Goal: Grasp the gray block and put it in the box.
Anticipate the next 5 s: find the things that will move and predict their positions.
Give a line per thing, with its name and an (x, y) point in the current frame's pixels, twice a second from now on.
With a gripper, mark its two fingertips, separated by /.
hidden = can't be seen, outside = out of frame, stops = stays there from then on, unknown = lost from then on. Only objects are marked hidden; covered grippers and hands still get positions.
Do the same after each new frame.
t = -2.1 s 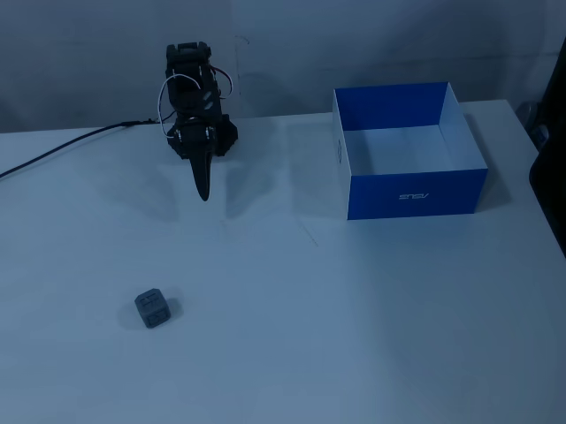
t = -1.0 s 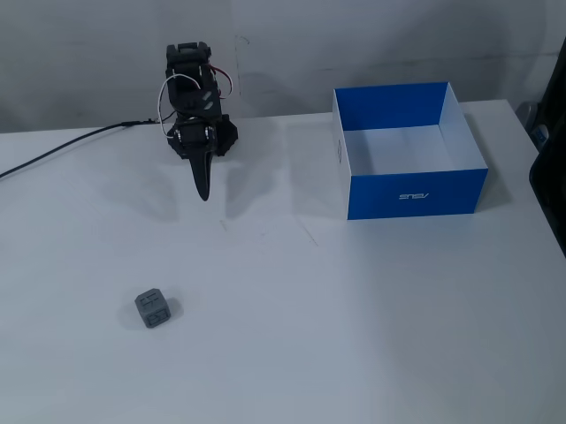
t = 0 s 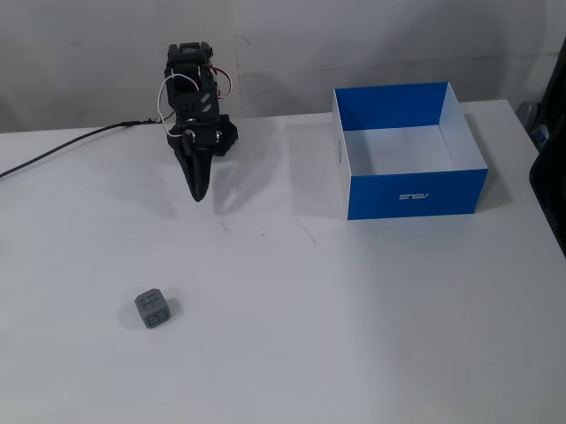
black robot gripper: (196, 201)/(199, 201) (178, 190)/(198, 189) (159, 180)/(196, 178) (146, 193)/(190, 193) (136, 223)/(178, 226) (128, 238)/(177, 239) (126, 253)/(185, 251) (124, 269)/(186, 265) (114, 276)/(177, 274) (109, 284)/(172, 282) (123, 292)/(186, 288)

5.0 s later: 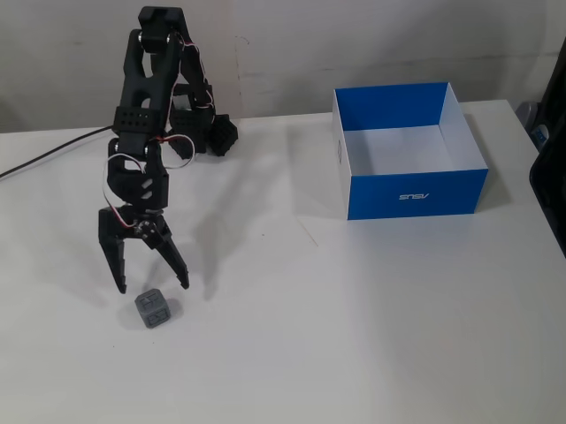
gray block: (153, 308) (153, 308) (149, 309) (145, 310) (141, 306) (141, 282) (151, 257) (184, 222) (232, 186) (271, 144) (305, 94)
black robot gripper: (123, 292)/(186, 288) (122, 305)/(185, 300) (124, 307)/(175, 305) (126, 309)/(165, 309) (128, 304)/(157, 308) (129, 277)/(156, 286) (141, 248)/(164, 262) (174, 211)/(196, 227) (221, 176)/(241, 191) (258, 139)/(280, 147) (290, 95)/(316, 93)

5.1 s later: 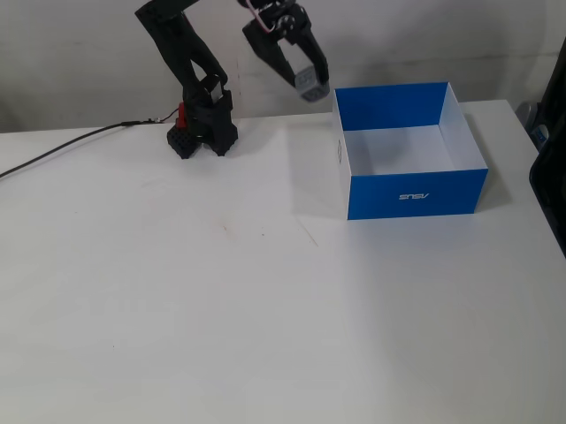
gray block: (311, 84) (331, 65) (364, 79) (360, 155) (358, 160) stops
black robot gripper: (296, 87)/(324, 82) (317, 72)/(344, 61) (351, 86)/(378, 76) (356, 82)/(385, 72) (350, 91)/(364, 86) (300, 105)/(307, 102) (218, 131)/(223, 130) (178, 163)/(181, 163) (165, 194)/(168, 193) (197, 198)/(200, 198) (203, 200)/(204, 200)

